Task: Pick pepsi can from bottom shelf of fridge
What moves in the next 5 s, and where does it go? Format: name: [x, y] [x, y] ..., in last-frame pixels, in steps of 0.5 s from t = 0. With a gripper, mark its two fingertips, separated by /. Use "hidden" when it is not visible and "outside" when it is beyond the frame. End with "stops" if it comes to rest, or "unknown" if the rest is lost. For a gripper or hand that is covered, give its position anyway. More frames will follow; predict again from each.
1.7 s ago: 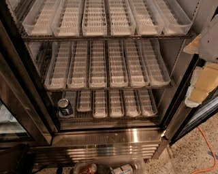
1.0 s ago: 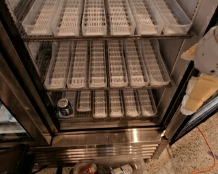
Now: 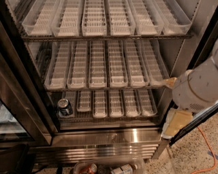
robot gripper: [161, 82]/[163, 137] [148, 101]/[148, 151] [140, 109]/[139, 155] [139, 112]/[135, 156] [134, 114]/[128, 156] [127, 115]/[119, 156] [121, 116]/[111, 156] [113, 115]/[99, 153] [108, 114]/[92, 149] [106, 113]/[87, 148] [100, 115]/[77, 149]

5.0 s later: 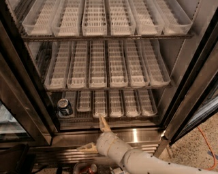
robot gripper: [100, 115]/[77, 149] [90, 114]/[62, 146] [83, 113]/[53, 144] [80, 113]/[48, 141] [80, 112]/[48, 140] [79, 110]/[47, 133] [78, 107]/[48, 126] [78, 106]/[52, 123] [77, 107]/[56, 120] [74, 108]/[59, 117] [74, 108]/[60, 117]

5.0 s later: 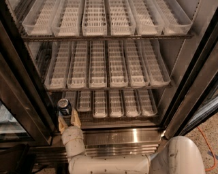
robot gripper: [74, 108]/[60, 117] [75, 108]/[59, 116] [75, 106]/[58, 114] [75, 104]/[57, 111] [75, 103]/[56, 110] [75, 103]/[56, 109] [75, 103]/[56, 107] [74, 103]/[56, 108] [73, 104]/[57, 108] [73, 104]/[57, 108] [72, 102]/[56, 107]

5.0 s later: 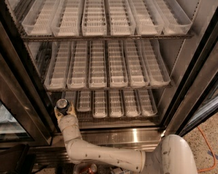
blue pepsi can: [64, 108] [63, 105] [65, 105] [68, 106] [72, 107] [77, 110] [82, 110] [89, 110] [93, 110] [91, 112] [93, 115]
robot gripper: [72, 102]/[56, 107] [72, 101]/[54, 105] [74, 101]/[56, 105] [76, 101]/[59, 105] [79, 100]/[63, 106] [85, 103]/[68, 110] [90, 104]/[73, 112] [95, 103]/[79, 112] [100, 103]/[83, 113] [97, 105]/[81, 115] [98, 107]/[83, 117]

